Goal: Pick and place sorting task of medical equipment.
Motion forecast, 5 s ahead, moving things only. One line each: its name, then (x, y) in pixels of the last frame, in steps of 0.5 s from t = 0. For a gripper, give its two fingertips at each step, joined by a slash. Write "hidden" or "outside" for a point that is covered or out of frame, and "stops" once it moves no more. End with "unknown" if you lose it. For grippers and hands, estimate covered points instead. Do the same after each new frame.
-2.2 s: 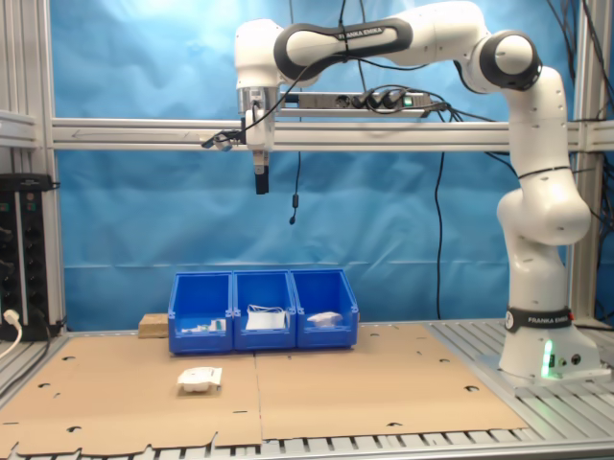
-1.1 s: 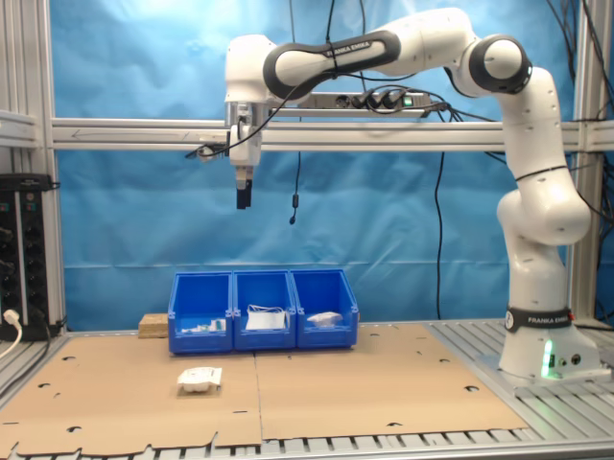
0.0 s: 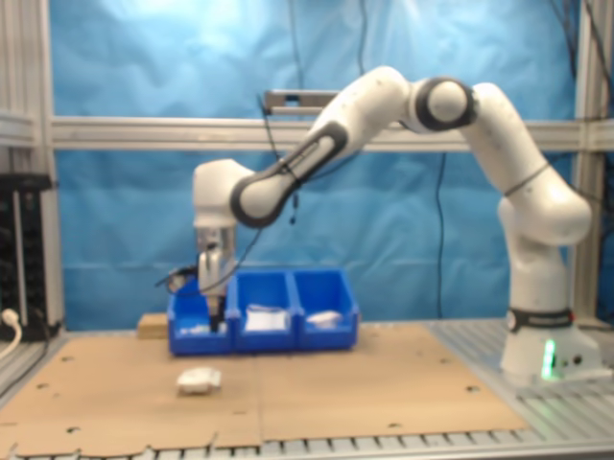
white wrapped bandage packet: (200, 380) (200, 380) (199, 380) (198, 378) (198, 378) (199, 379) (199, 379) (199, 375) (204, 358) (224, 301) (259, 253)
gripper: (222, 320)/(215, 330) (215, 348)/(208, 359) (207, 365)/(199, 378) (203, 371)/(195, 383) (204, 377)/(196, 390) (204, 378)/(196, 391) (203, 377)/(194, 390) (200, 378)/(194, 387) (199, 375)/(197, 377) (218, 315)/(217, 316) (256, 263)/(254, 264)

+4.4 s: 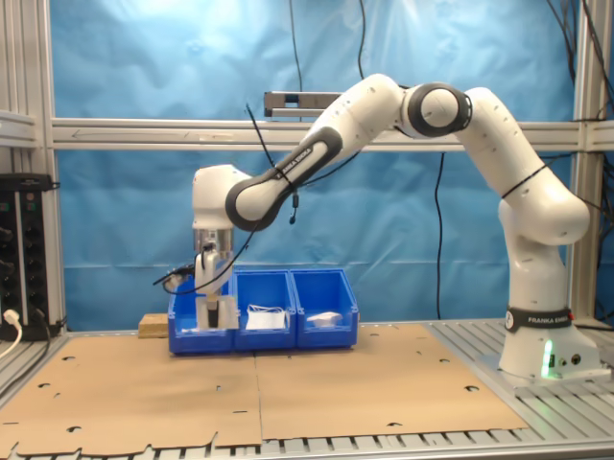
white wrapped bandage packet: (217, 312) (251, 254) (288, 247) (314, 248) (319, 254) (320, 266) (321, 278) (323, 308) (323, 320) stops
gripper: (214, 330)/(212, 332) (248, 267)/(246, 268) (288, 257)/(286, 258) (314, 258)/(311, 259) (321, 264)/(318, 265) (321, 266)/(318, 267) (321, 266)/(319, 267) (324, 265)/(315, 268) (309, 259)/(292, 264) (267, 233)/(257, 235) (262, 210)/(258, 213)

